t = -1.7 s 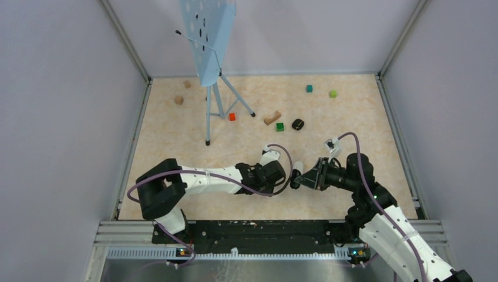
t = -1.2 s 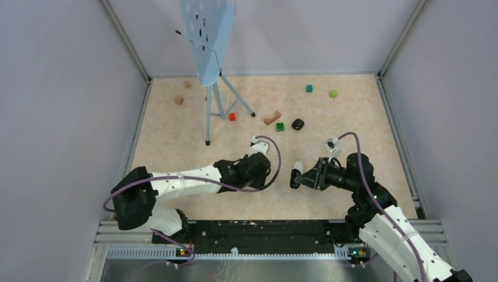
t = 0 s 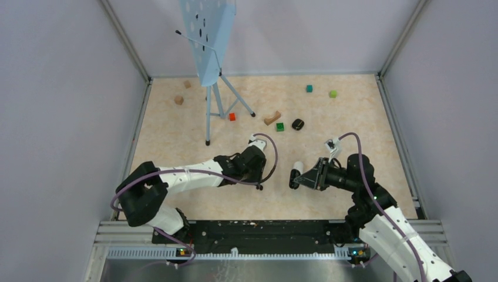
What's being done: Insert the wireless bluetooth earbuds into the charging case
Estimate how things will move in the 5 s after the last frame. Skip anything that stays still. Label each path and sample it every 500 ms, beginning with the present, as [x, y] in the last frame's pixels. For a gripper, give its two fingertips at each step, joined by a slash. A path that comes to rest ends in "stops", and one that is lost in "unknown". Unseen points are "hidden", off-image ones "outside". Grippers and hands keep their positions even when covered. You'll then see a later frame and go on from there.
small black earbud: [260, 188] [260, 188] [260, 188] [261, 190] [262, 193] [262, 195] [262, 193] [263, 194] [264, 195] [264, 196] [267, 176]
robot's left gripper: [253, 177]/[261, 180] [254, 181]/[261, 184] [252, 180]/[259, 184] [255, 183]/[261, 187] [258, 191]/[262, 193] [260, 196]/[262, 198] [260, 189]/[263, 192] [260, 188]/[263, 191] [263, 191]/[264, 193] [265, 197]/[265, 197] [266, 177]/[266, 177]

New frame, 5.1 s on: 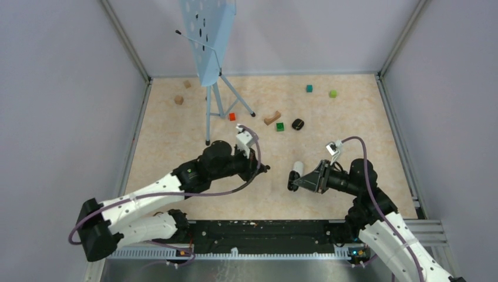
black charging case: [293, 181] [291, 171] [287, 169] [284, 168] [284, 167] [285, 166] [285, 166] [281, 166] [280, 152] [283, 145] [286, 151]
small black earbud: [268, 167] [271, 167] [275, 167] [278, 168] [279, 168] hidden hidden hidden hidden hidden hidden
robot's left gripper: [266, 169]/[266, 169] [268, 166]/[268, 166] [274, 167]/[274, 167] [279, 166]/[279, 166] [279, 170]/[279, 170] [281, 168]/[284, 168] [277, 169]/[282, 171] [268, 159]/[277, 163] [240, 149]/[251, 151] [237, 151]/[247, 153] [236, 152]/[247, 153]
robot's right gripper: [294, 181]/[296, 180] [293, 171]/[294, 172] [287, 169]/[288, 170] [286, 167]/[287, 168] [286, 166]/[287, 167] [286, 166]/[287, 166] [286, 166]/[287, 167] [286, 167]/[287, 168] [282, 145]/[284, 146] [282, 145]/[284, 147] [287, 150]/[288, 151]

